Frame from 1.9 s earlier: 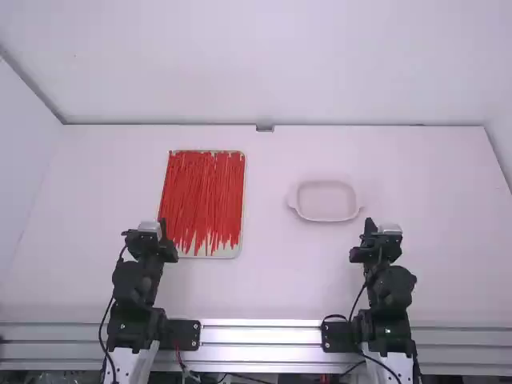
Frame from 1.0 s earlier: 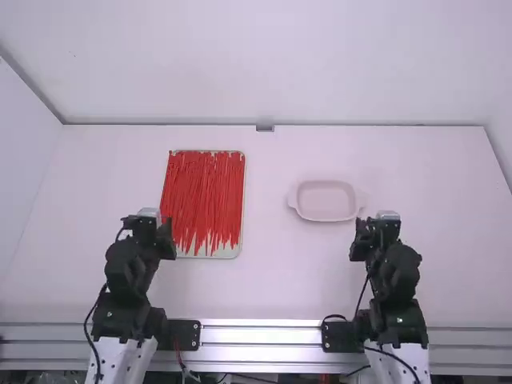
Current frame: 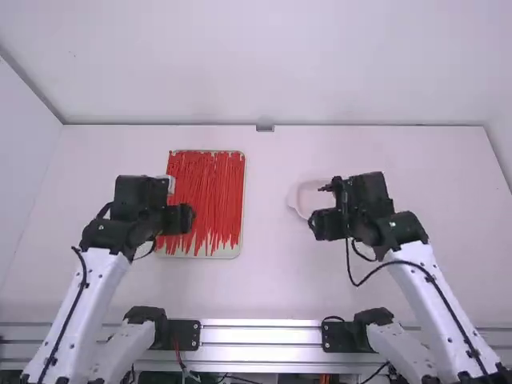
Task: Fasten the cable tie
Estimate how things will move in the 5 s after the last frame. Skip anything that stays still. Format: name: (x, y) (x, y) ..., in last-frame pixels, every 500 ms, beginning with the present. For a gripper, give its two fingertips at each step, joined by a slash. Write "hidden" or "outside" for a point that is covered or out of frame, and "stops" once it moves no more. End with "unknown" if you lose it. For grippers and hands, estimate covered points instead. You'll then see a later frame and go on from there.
robot's left gripper: (168, 217)/(195, 216) (170, 194)/(203, 191) (179, 162)/(211, 158) (190, 148)/(219, 144) (200, 159)/(224, 156) (207, 162)/(222, 160) (202, 171)/(212, 170) (202, 174)/(211, 173) stops
robot's right gripper: (309, 222)/(335, 215) (294, 207)/(323, 201) stops

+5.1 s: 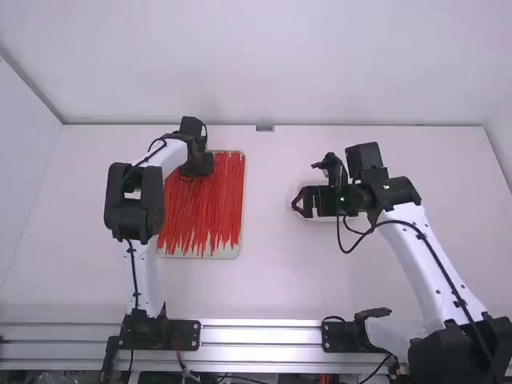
red cable tie: (195, 200) (197, 200) (191, 169) (182, 173) (187, 200) (219, 198) (246, 194) (254, 194) (261, 191) (278, 165) (278, 163)
robot's left gripper: (203, 173)/(207, 172) (204, 173)/(205, 173) (197, 131)/(198, 131) (168, 104)/(169, 104) (169, 151)/(171, 151) (208, 146)/(209, 146) (239, 139)/(239, 139) (241, 140)/(242, 140) (229, 132)/(245, 141) (237, 105)/(243, 138) (278, 112)/(273, 144)
robot's right gripper: (291, 204)/(321, 200) (292, 204)/(321, 201) (291, 200)/(320, 195) (289, 193)/(318, 188) (277, 183)/(301, 173) (250, 191)/(265, 170) (233, 195)/(247, 178) (245, 183)/(245, 183) (251, 181)/(251, 181) (270, 160)/(270, 160) (267, 163)/(267, 163)

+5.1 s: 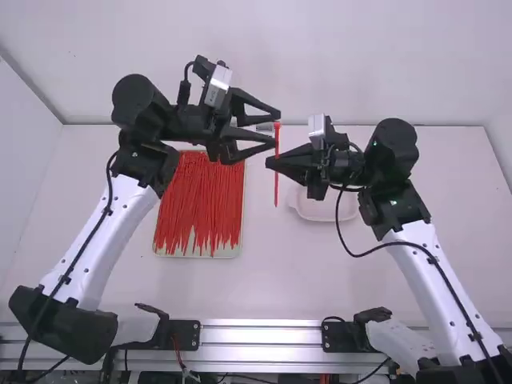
red cable tie: (277, 164) (277, 165) (276, 163) (272, 145) (272, 129) (279, 123) (324, 88) (370, 60) (355, 56) (338, 76) (328, 87)
robot's left gripper: (280, 116)/(276, 142) (281, 126)/(280, 134) (284, 130)/(284, 130) (272, 102)/(272, 102) (275, 79)/(275, 79) (271, 57)/(268, 93) (247, 51)/(255, 83) (245, 43)/(257, 73) (238, 36)/(256, 61) (229, 27)/(252, 46) (255, 34)/(279, 47)
robot's right gripper: (266, 164)/(266, 164) (267, 163)/(267, 163) (267, 175)/(269, 150) (269, 189)/(271, 158) (264, 183)/(264, 179) (269, 175)/(269, 175) (301, 141)/(301, 141) (335, 108)/(335, 108) (337, 95)/(337, 95) (335, 120)/(335, 120) (335, 135)/(335, 135)

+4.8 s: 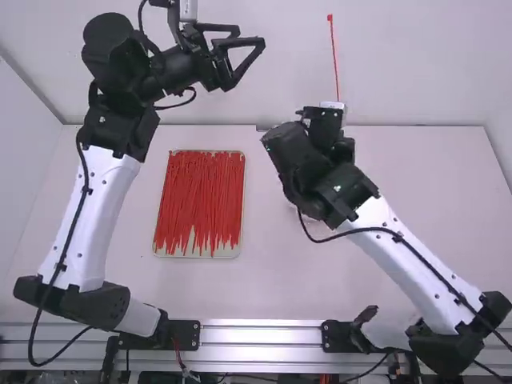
red cable tie: (336, 84) (315, 92) (305, 96) (302, 97) (299, 98) (298, 98) stops
robot's left gripper: (239, 29)/(262, 42) (266, 38)/(288, 48) (275, 37)/(287, 43) (279, 43)/(289, 47) (283, 44)/(291, 48) (286, 44)/(293, 48) (287, 44)/(291, 46) stops
robot's right gripper: (339, 132)/(339, 132) (322, 140)/(322, 140) (310, 145)/(310, 145) (308, 145)/(308, 145) (305, 145)/(305, 145) (305, 145)/(305, 145) (299, 146)/(299, 146) (305, 144)/(305, 144) (304, 144)/(304, 144) (301, 145)/(301, 145) (300, 143)/(300, 143)

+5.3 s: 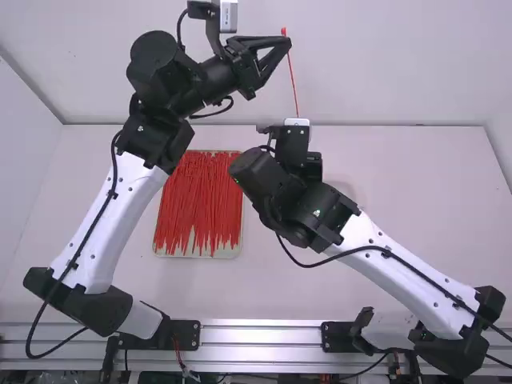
red cable tie: (295, 96) (294, 96) (280, 91) (266, 86) (256, 98) (252, 113) (257, 113) (269, 111) (273, 112) stops
robot's left gripper: (285, 40)/(289, 42) (287, 43)/(290, 45) (289, 44)/(289, 44) (259, 33)/(259, 33) (252, 51)/(252, 51) (257, 70)/(257, 70) (256, 67)/(256, 67) (271, 63)/(271, 63) (276, 60)/(276, 60) (276, 57)/(276, 61) (275, 54)/(275, 58)
robot's right gripper: (299, 143)/(299, 143) (299, 143)/(299, 143) (299, 143)/(299, 143) (256, 156)/(302, 145) (284, 149)/(341, 129) (295, 142)/(341, 104) (290, 142)/(310, 98) (271, 149)/(272, 120) (272, 133)/(272, 131) (272, 128)/(272, 128) (272, 128)/(272, 128)

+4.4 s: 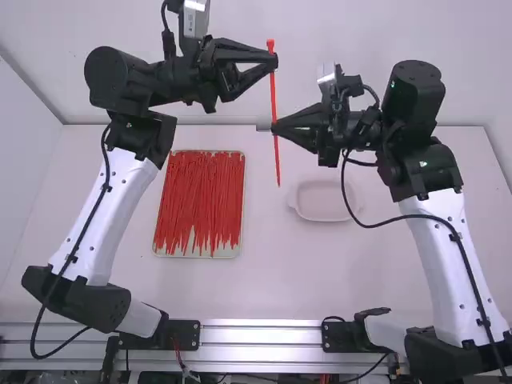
red cable tie: (274, 113) (274, 114) (274, 116) (265, 109) (243, 89) (243, 100) (248, 117) (255, 129) (264, 131) (272, 132) (273, 131)
robot's left gripper: (276, 58)/(276, 61) (275, 54)/(275, 59) (275, 56)/(275, 56) (272, 56)/(272, 56) (234, 36)/(234, 36) (220, 22)/(220, 22) (235, 54)/(235, 54) (255, 81)/(255, 81) (273, 72)/(273, 72) stops
robot's right gripper: (272, 128)/(272, 128) (272, 128)/(272, 128) (272, 128)/(272, 128) (273, 143)/(282, 105) (281, 146)/(289, 105) (271, 157)/(280, 111) (276, 170)/(276, 119) (281, 185)/(273, 143) (277, 183)/(273, 154) (270, 179)/(268, 163) (269, 174)/(268, 165)

